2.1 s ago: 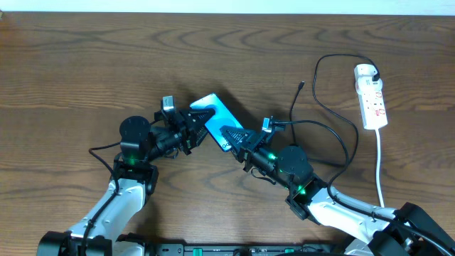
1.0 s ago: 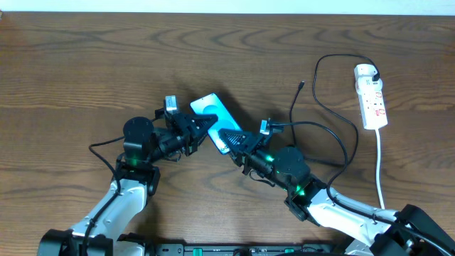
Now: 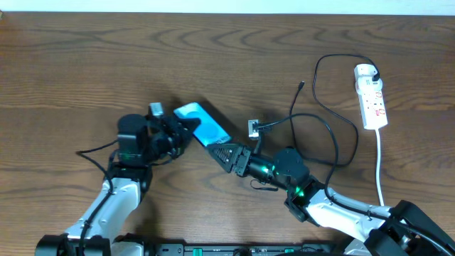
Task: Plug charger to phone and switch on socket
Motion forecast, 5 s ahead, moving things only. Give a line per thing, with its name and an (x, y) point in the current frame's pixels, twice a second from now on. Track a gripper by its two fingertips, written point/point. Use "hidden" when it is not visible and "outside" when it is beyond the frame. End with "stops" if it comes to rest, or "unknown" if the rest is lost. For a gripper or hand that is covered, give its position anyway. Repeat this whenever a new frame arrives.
blue-screen smartphone: (203, 126) (198, 130) (211, 138) (219, 142) (217, 137) (215, 133) (216, 135) (218, 137) stops
robot's left gripper: (198, 121)/(198, 120) (194, 124)/(195, 123) (208, 131)/(208, 130) (217, 135)/(217, 134) (213, 128)/(213, 127) (212, 125)/(212, 125) (214, 129)/(214, 128) stops
robot's right gripper: (209, 147)/(218, 148) (245, 125)/(264, 128) (279, 107)/(296, 117) (281, 120)/(298, 134) (281, 131)/(299, 147) (281, 131)/(299, 147) (281, 131)/(299, 147) (280, 131)/(299, 147) (278, 133)/(296, 148) (278, 130)/(297, 141) (274, 126)/(292, 133)

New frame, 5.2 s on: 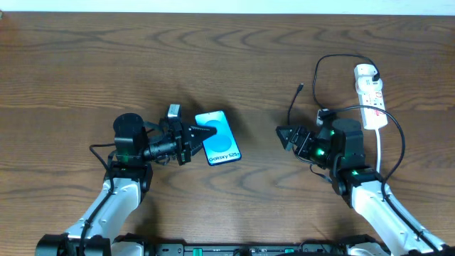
blue-screen smartphone: (218, 138) (218, 135) (230, 112) (235, 119) stops
robot's left gripper: (215, 131)/(215, 130) (215, 128)/(215, 127) (228, 106)/(228, 105) (233, 113)/(233, 112) stops
robot's right gripper: (279, 128)/(298, 138) (305, 106)/(331, 120) (316, 92)/(344, 107) (302, 87)/(328, 99) (286, 87)/(306, 93) (283, 96)/(298, 99) (285, 93)/(295, 95) (289, 97)/(295, 99) (291, 96)/(297, 97) (296, 97)/(296, 97) (283, 107)/(283, 107)

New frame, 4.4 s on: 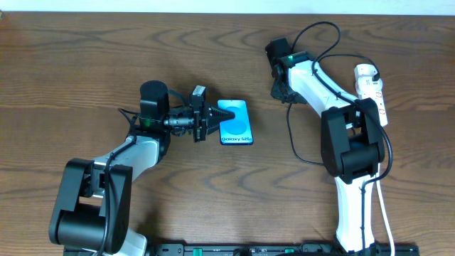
blue-screen smartphone: (235, 122) (235, 121) (235, 120) (235, 115) (240, 105) stops
black charging cable: (328, 112) (328, 114) (327, 119) (321, 131) (316, 134) (312, 134) stops
robot's left gripper: (234, 116)/(234, 115) (234, 116)/(234, 115) (234, 113)/(235, 112) (234, 108)/(234, 108) (239, 94)/(240, 94) stops
robot's right gripper: (295, 97)/(295, 97) (288, 98)/(288, 98) (293, 103)/(293, 103) (290, 155)/(290, 155) (263, 172)/(263, 172) (256, 163)/(256, 163) (255, 161)/(255, 161) (254, 160)/(254, 160) stops

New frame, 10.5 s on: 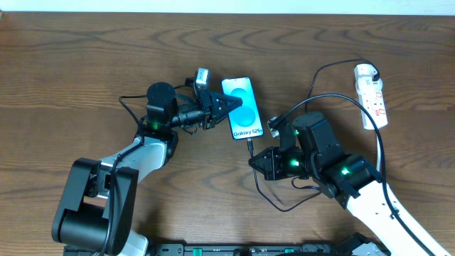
robot's left gripper: (241, 101)/(241, 101) (241, 101)/(241, 101) (241, 101)/(241, 101) (241, 98)/(241, 97) (241, 98)/(241, 98) (238, 94)/(239, 94) (237, 92)/(237, 91) (245, 106)/(245, 107) (245, 108)/(246, 108) (245, 107)/(245, 107) (245, 105)/(245, 105)
robot's right gripper: (251, 162)/(251, 162) (251, 162)/(251, 162) (251, 161)/(251, 161) (251, 155)/(251, 155) (251, 150)/(251, 150) (251, 143)/(251, 143) (244, 140)/(246, 139) (250, 141)/(265, 133) (258, 154)/(274, 147) (249, 162)/(263, 159) (249, 151)/(252, 150)

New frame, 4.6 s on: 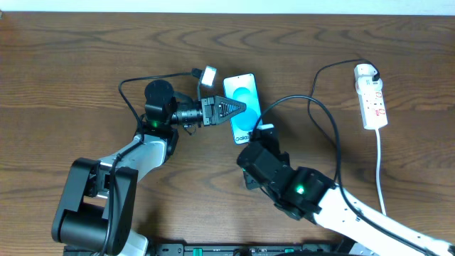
blue-screen smartphone: (244, 108) (243, 107) (240, 105) (243, 107) (258, 98) (269, 102) (269, 108) (269, 114) stops
black charging cable: (313, 134) (312, 133) (311, 132) (313, 134) (318, 131) (321, 131) stops
robot's left gripper: (245, 106)/(245, 106) (245, 105)/(245, 104) (242, 103)/(242, 103) (244, 103)/(245, 103) (264, 99)/(265, 98) (277, 93)/(278, 93) (272, 111)/(273, 111) (269, 113)/(271, 112) (270, 114)/(273, 114) (269, 115)/(274, 113) (265, 117)/(273, 115)
robot's right gripper: (248, 159)/(262, 156) (250, 150)/(250, 150) (246, 147)/(246, 147) (236, 154)/(270, 144) (308, 152)/(351, 145) (318, 156)/(361, 151) stops

